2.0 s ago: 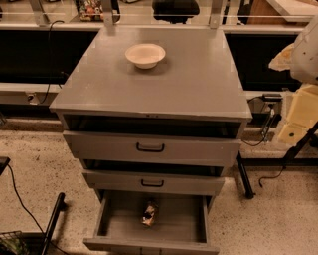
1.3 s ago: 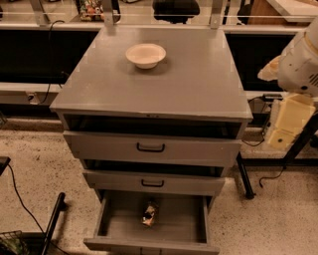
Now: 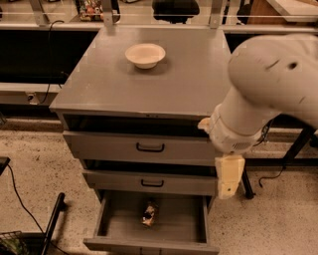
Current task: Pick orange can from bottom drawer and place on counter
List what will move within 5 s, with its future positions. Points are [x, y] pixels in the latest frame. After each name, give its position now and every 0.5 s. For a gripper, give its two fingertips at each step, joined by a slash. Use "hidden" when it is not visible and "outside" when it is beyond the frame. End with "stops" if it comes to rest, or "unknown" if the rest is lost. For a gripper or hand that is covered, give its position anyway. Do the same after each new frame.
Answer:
robot gripper: [198, 126]/[224, 197] [184, 140]/[219, 209] [174, 155]/[213, 218] [167, 169]/[206, 225] [160, 183]/[200, 232] [157, 200]/[201, 243] [149, 209]/[195, 247] [148, 206]/[192, 244] [146, 199]/[183, 238] [142, 195]/[175, 232] [137, 194]/[170, 228]

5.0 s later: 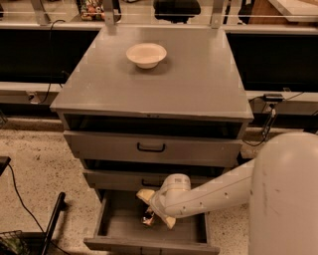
robot gripper: [137, 194]/[170, 228] [130, 198]/[164, 224] [131, 203]/[165, 226] [132, 208]/[165, 229] [131, 208]/[163, 229] [130, 208]/[161, 228] [130, 209]/[160, 229] [134, 213]/[155, 227] [137, 216]/[151, 226] [137, 217]/[149, 227] [136, 216]/[145, 227]

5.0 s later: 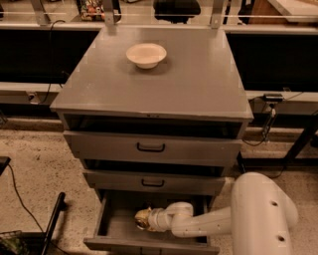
orange can: [145, 217] [157, 212] [163, 204] [164, 198] [163, 196] [157, 182] [155, 172] [148, 163] [142, 151] [136, 139] [134, 123]
robot gripper: [136, 216]/[145, 227] [148, 212]/[156, 224] [154, 206]/[160, 217] [156, 200]/[160, 211] [155, 198]/[159, 209] [150, 185]/[153, 196] [148, 176]/[151, 186] [141, 166]/[144, 176] [134, 154]/[137, 165] [127, 142]/[131, 152] [125, 123]/[130, 137]

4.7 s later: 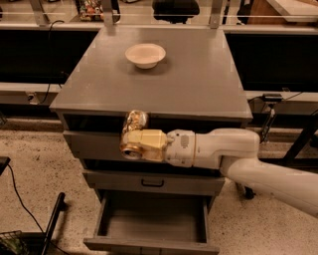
orange can: [134, 135] [135, 116] [140, 98] [151, 82] [163, 78] [169, 79] [171, 80] [170, 81] [164, 83] [158, 86] [153, 88]
robot gripper: [125, 137]/[129, 148] [124, 115]/[131, 131] [129, 94]/[139, 115] [140, 77]/[153, 101] [152, 73]/[168, 96] [160, 74]/[178, 95] [162, 75]/[183, 95] [161, 73]/[187, 94] [156, 65]/[193, 93] [150, 58]/[200, 91] [147, 52]/[201, 87]

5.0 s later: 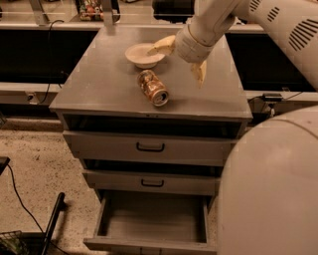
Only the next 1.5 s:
orange can: [153, 88] [164, 85] [175, 83] [182, 81]
robot gripper: [147, 52]/[201, 87] [148, 37]/[204, 79] [150, 23]/[203, 73] [152, 13]/[201, 70]

